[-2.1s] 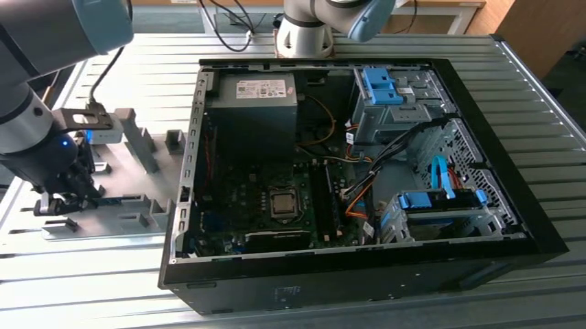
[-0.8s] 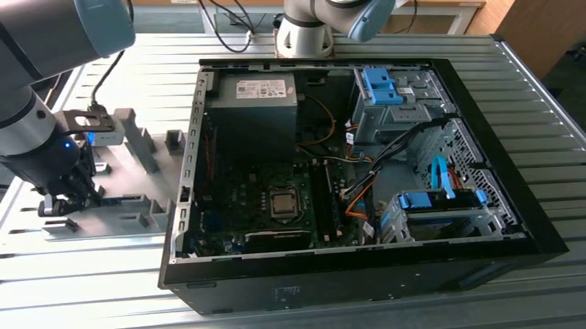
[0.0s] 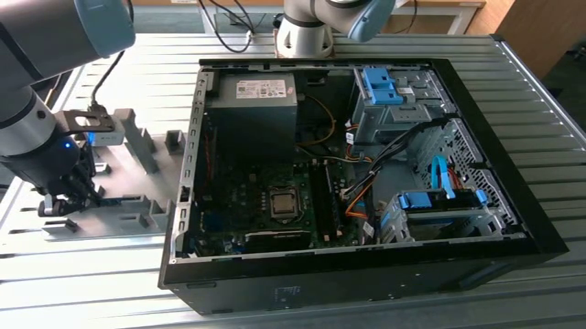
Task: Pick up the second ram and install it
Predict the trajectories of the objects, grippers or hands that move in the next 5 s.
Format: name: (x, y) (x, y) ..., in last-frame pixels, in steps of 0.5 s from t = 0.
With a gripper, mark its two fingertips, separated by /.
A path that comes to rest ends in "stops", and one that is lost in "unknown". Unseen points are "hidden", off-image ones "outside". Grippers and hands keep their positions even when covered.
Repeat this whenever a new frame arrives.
RAM stick: (98, 202) (97, 201) (95, 199) (94, 198) (93, 196) (92, 196) stops
gripper: (96, 205)/(95, 207) (95, 205)/(95, 207) (92, 202)/(92, 204) (89, 198)/(88, 200) stops

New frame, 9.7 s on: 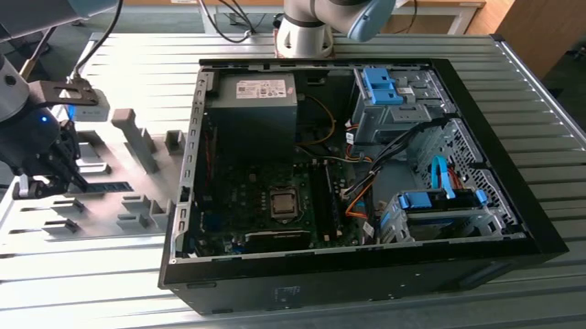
gripper: (82, 191)/(81, 193) (81, 190)/(80, 192) (80, 190)/(80, 192) (80, 190)/(80, 192) (80, 189)/(79, 191) (78, 188)/(77, 190) (77, 186)/(76, 188) (75, 185)/(75, 187) stops

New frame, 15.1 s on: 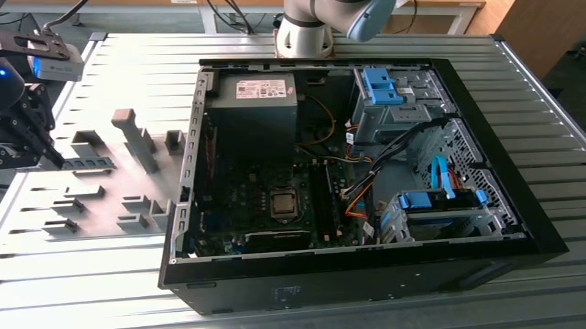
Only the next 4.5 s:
RAM stick: (65, 164) (65, 164) (67, 164) (70, 164) (61, 155) (52, 144) (42, 133) (31, 121) (23, 111) (24, 111)
gripper: (59, 168)/(58, 171) (59, 168)/(58, 171) (60, 168)/(59, 171) (64, 168)/(63, 170) (56, 159)/(55, 162) (46, 149)/(45, 151) (35, 138)/(34, 140) (25, 127)/(23, 130) (17, 119)/(15, 121) (17, 118)/(15, 121)

